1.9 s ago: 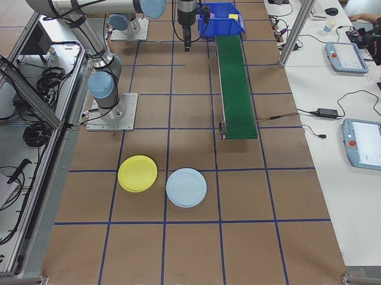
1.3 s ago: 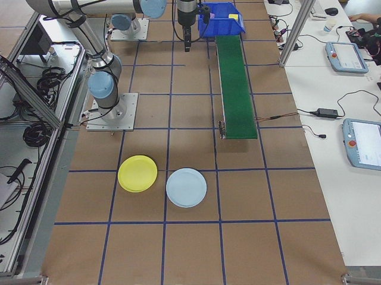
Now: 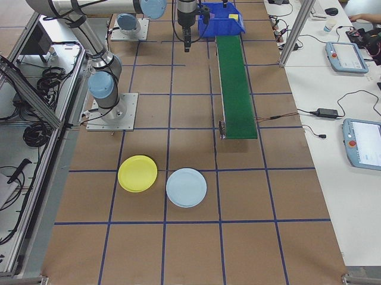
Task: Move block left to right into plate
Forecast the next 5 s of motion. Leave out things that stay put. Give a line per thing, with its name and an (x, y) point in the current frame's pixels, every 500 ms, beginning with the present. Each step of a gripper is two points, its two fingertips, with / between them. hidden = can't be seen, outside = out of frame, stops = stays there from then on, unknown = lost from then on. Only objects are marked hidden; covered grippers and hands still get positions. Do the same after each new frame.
yellow block: (233, 18) (233, 18) (233, 18) (233, 18) (234, 12) (234, 7) (233, 10) (231, 21) (230, 29) (230, 36) (230, 41)
right gripper: (224, 7)/(238, 1) (226, 11)/(238, 5) (228, 15)/(237, 10) (230, 17)/(237, 14) (231, 12)/(237, 8) (231, 7)/(237, 3) (230, 10)/(235, 6) (228, 21)/(232, 16) (228, 24)/(231, 18) (228, 25)/(231, 18) (228, 19)/(230, 13)

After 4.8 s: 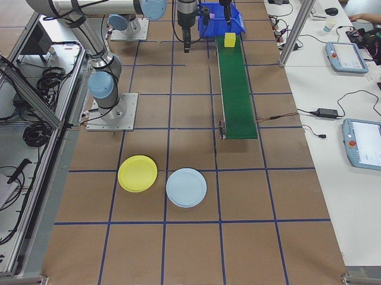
yellow block: (230, 40) (230, 43) (231, 46) (231, 50) (232, 53) (232, 57) (233, 61) (233, 65) (234, 70) (235, 74) (235, 77)
left gripper: (186, 52)/(187, 49) (186, 52)/(187, 49) (186, 52)/(187, 49) (186, 52)/(187, 49) (186, 53)/(187, 49) (186, 53)/(186, 50) (192, 59)/(192, 55) (203, 69)/(205, 65) (216, 90)/(217, 84) (219, 93)/(221, 86) (222, 95)/(224, 88)
right gripper: (229, 25)/(230, 18) (227, 13)/(229, 7) (221, 12)/(226, 3) (216, 15)/(224, 3) (213, 17)/(225, 4) (212, 17)/(225, 4) (212, 17)/(225, 5) (213, 17)/(224, 8) (214, 12)/(223, 8) (217, 8)/(224, 5) (220, 4)/(225, 2)

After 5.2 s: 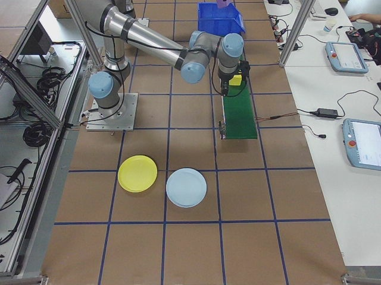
yellow block: (235, 79) (236, 83) (237, 88) (238, 92) (239, 95) (239, 99) (239, 102) (238, 107) (237, 111) (219, 125) (189, 146)
purple block: (223, 2) (225, 16) (226, 30) (228, 42) (229, 45) (229, 48) (230, 52) (231, 55) (231, 59) (232, 62) (232, 66)
left gripper: (224, 96)/(225, 89) (228, 98)/(229, 90) (233, 101)/(233, 91) (237, 103)/(237, 92) (238, 103)/(238, 94) (239, 104)/(239, 95) (239, 106)/(238, 98) (236, 110)/(237, 102) (234, 114)/(235, 105) (215, 128)/(217, 120) (185, 149)/(188, 141)
right gripper: (221, 2)/(226, 1) (223, 13)/(227, 9) (224, 24)/(229, 18) (226, 33)/(230, 26) outside outside outside outside outside outside outside

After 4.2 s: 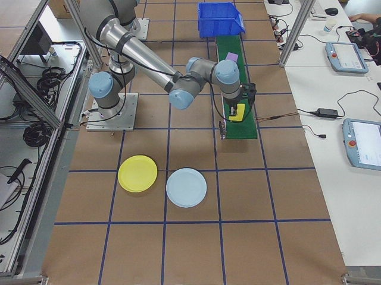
yellow block: (237, 112) (208, 133) (178, 154) (151, 172) (139, 174) (129, 176) stops
purple block: (232, 60) (232, 64) (232, 67) (233, 71) (233, 76) (234, 81) (235, 85) (236, 90) (237, 95) (237, 101) (238, 106)
left gripper: (233, 115)/(235, 107) (203, 136)/(206, 128) (174, 156)/(178, 148) (147, 175)/(152, 167) (144, 175)/(150, 167) (144, 173)/(151, 164) (174, 152)/(179, 143) (203, 130)/(207, 121) (220, 118)/(224, 109) (226, 115)/(230, 106) (230, 113)/(236, 104)

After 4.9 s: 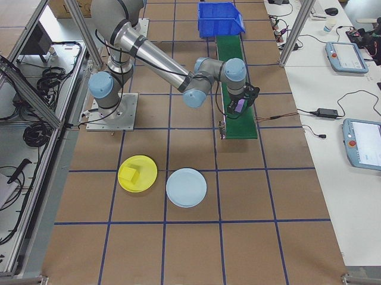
purple block: (238, 105) (239, 109) (241, 112) (241, 115) (238, 118) (233, 123) (215, 150) (195, 169) (179, 184) (179, 187) (179, 188)
left gripper: (230, 113)/(235, 104) (233, 114)/(238, 106) (236, 116)/(241, 108) (238, 118)/(242, 110) (236, 119)/(238, 111) (232, 123)/(233, 116) (215, 151)/(215, 143) (195, 168)/(195, 161) (181, 173)/(182, 166) (192, 130)/(194, 123) (196, 95)/(198, 88)

